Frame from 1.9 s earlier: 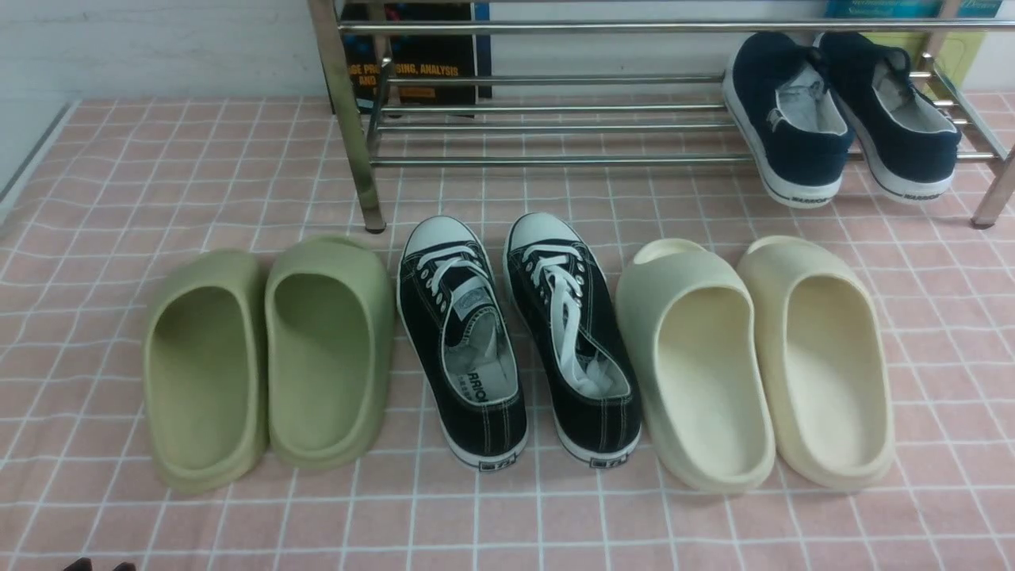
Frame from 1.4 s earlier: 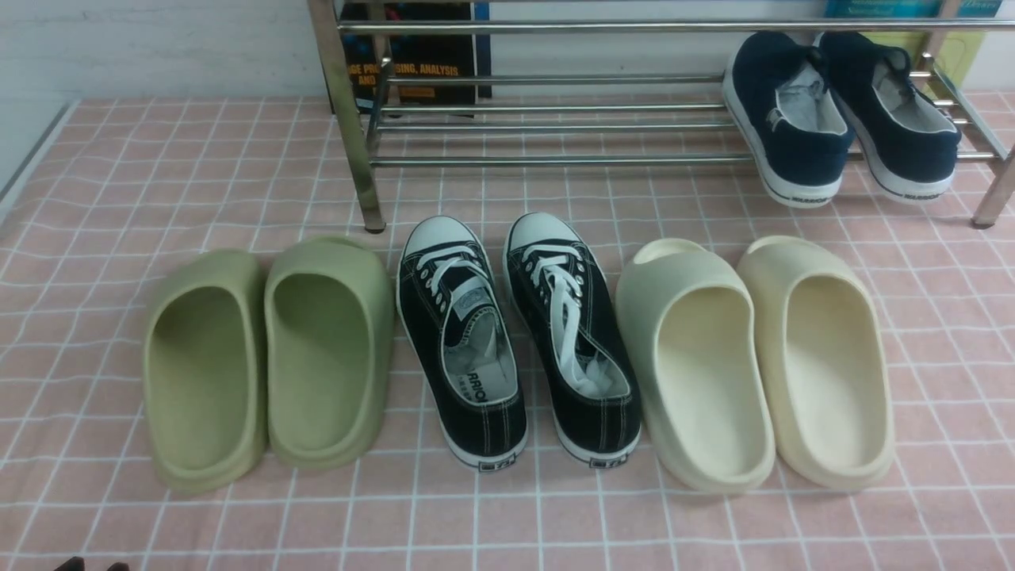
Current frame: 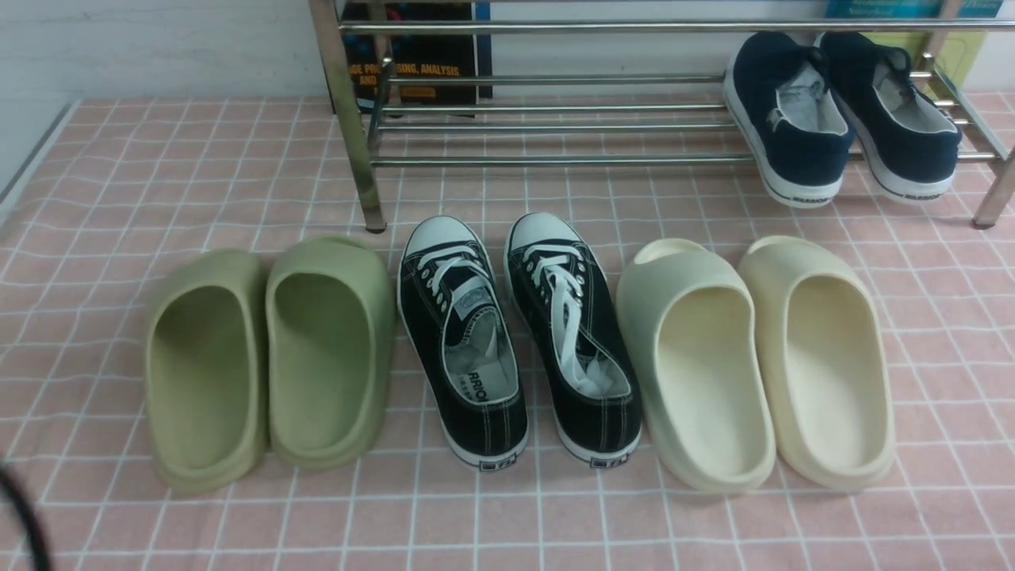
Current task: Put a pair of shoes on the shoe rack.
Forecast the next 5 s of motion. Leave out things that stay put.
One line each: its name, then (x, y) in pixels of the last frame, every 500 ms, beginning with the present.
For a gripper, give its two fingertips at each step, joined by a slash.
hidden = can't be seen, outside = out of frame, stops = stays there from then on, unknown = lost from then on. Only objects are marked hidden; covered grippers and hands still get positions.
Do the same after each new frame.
black canvas sneaker: (462, 343) (462, 343) (462, 343) (448, 315) (450, 202) (461, 138) (469, 135) (473, 133) (476, 128) (481, 121) (481, 121)
robot's left gripper: outside (262, 340)/(263, 340) (428, 329)/(491, 344) (444, 352)/(452, 354) (445, 154)/(446, 154) (471, 110)/(473, 109) (426, 102)/(467, 102) (437, 233)/(438, 233) (505, 195)/(506, 196) (496, 186)/(496, 186) (574, 349)/(584, 351)

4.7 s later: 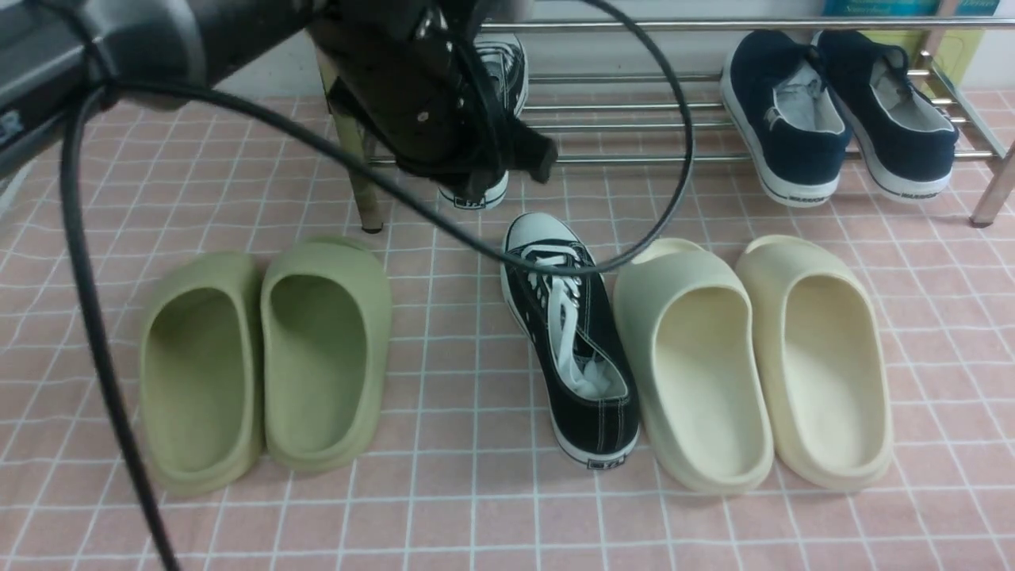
black canvas sneaker: (573, 339) (573, 339) (573, 339) (574, 339) (572, 304) (581, 224) (585, 124) (566, 108) (562, 121) (558, 132) (558, 132)
cream slipper: (695, 365) (695, 365) (695, 365) (695, 365) (711, 377) (722, 384) stops
cream slipper: (818, 360) (818, 360) (818, 360) (818, 360) (831, 362) stops
robot's left gripper: (497, 177)/(499, 178) (592, 347)/(629, 356) (588, 354)/(646, 366) (546, 354)/(606, 368) (576, 364)/(581, 365) (572, 224)/(576, 225) (607, 135)/(610, 134) (569, 104)/(574, 104) (565, 105)/(589, 103) (545, 120)/(575, 119) (558, 108)/(607, 109)

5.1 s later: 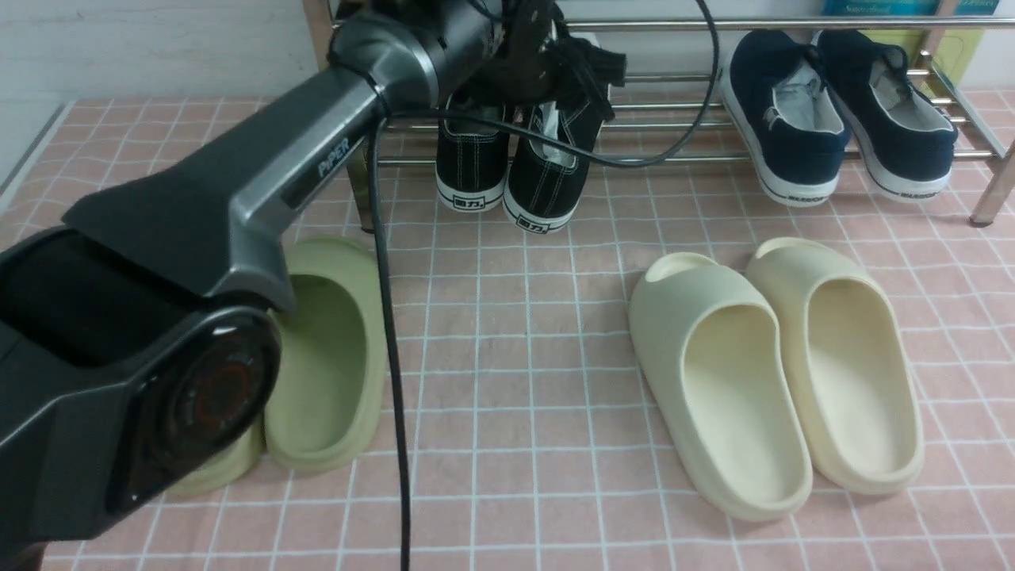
black canvas sneaker: (558, 132) (558, 132) (568, 123) (574, 116) stops
robot's left gripper: (552, 95)/(602, 99) (525, 181)/(526, 181) (566, 207)/(566, 207) (568, 226)/(568, 227) (522, 205)/(522, 205) (523, 195)/(525, 195) outside (18, 156)/(24, 157) outside outside outside

